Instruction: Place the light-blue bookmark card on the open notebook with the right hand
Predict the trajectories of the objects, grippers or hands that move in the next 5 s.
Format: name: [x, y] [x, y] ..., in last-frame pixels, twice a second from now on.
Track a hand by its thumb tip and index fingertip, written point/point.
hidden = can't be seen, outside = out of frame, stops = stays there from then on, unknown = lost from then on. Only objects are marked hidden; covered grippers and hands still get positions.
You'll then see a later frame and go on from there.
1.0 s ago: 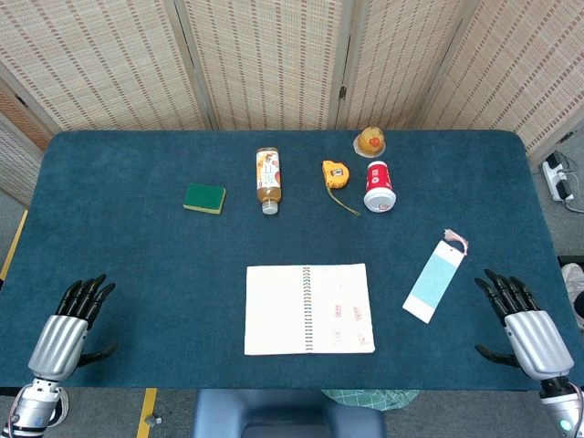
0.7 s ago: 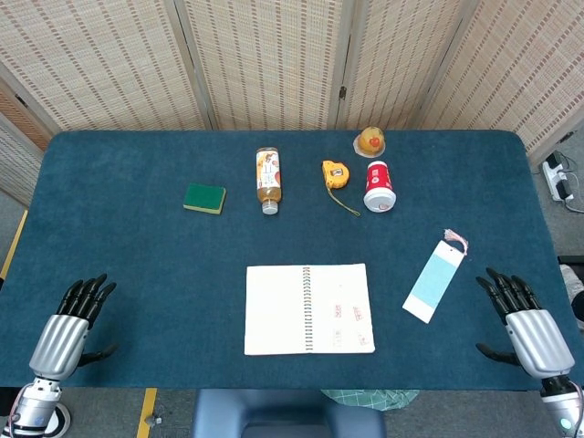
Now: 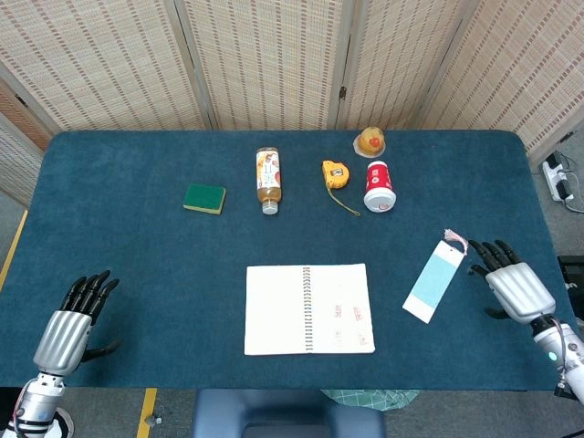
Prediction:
light-blue bookmark card with pink tassel: [434, 280] [434, 280] [434, 280] [434, 280] [434, 280] [434, 280] [434, 280] [432, 276] [390, 279] [349, 288] [338, 299]
right robot hand: [485, 310]/[471, 266] [463, 303]/[441, 263] [451, 304]/[423, 265] [446, 303]/[419, 266] [443, 301]/[418, 266] [443, 301]/[418, 266] [443, 300]/[418, 265] [439, 295]/[417, 262] [396, 294]/[373, 268] [350, 301]/[330, 285] [339, 309]/[318, 297]

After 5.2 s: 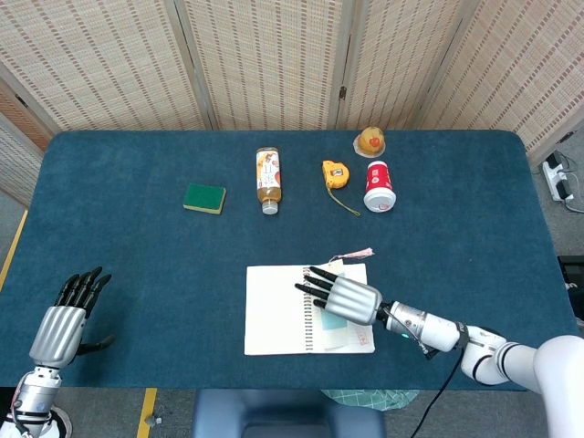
right robot hand: [334, 312]/[313, 302] [332, 315]/[311, 306] [334, 317]/[311, 305] [337, 317]/[312, 302] [341, 316]/[313, 298] [376, 324]/[345, 304] [380, 342]/[349, 323] [373, 349]/[342, 331] [370, 352]/[340, 336] [368, 352]/[337, 335] [366, 332]/[337, 314]

